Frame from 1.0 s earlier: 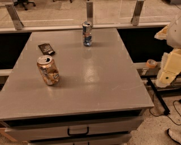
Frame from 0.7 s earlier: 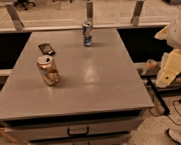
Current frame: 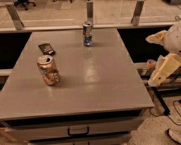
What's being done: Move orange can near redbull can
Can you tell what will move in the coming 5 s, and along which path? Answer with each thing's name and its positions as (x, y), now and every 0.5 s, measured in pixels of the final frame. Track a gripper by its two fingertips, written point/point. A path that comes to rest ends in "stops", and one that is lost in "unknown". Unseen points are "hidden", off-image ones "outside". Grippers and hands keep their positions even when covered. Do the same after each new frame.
orange can: (48, 70) (48, 70) (48, 70) (48, 70) (48, 70) (48, 70) (48, 70) (48, 70) (48, 70) (47, 69) (55, 63)
robot gripper: (150, 84)/(147, 39) (136, 89)/(129, 47) (123, 90)/(115, 48) (112, 89)/(106, 49) (96, 92)/(100, 52) (76, 90)/(89, 51) (62, 89)/(77, 50) (51, 88)/(66, 51) (43, 82)/(55, 53) (38, 75)/(47, 57) (47, 69)/(56, 52)

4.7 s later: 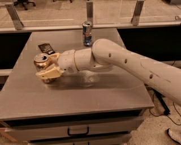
orange can: (45, 68) (60, 60) (70, 56) (78, 53) (86, 50) (91, 47) (96, 44) (99, 41) (99, 40) (98, 39) (98, 38)
robot gripper: (37, 74)/(46, 57) (52, 66)/(62, 50) (62, 61)/(72, 46) (70, 57)/(80, 43) (77, 54)/(87, 41) (82, 50)/(92, 39) (87, 46)/(97, 36) (90, 43)/(101, 34) (90, 42)/(100, 33) (90, 41)/(100, 33) (88, 45)/(106, 32)

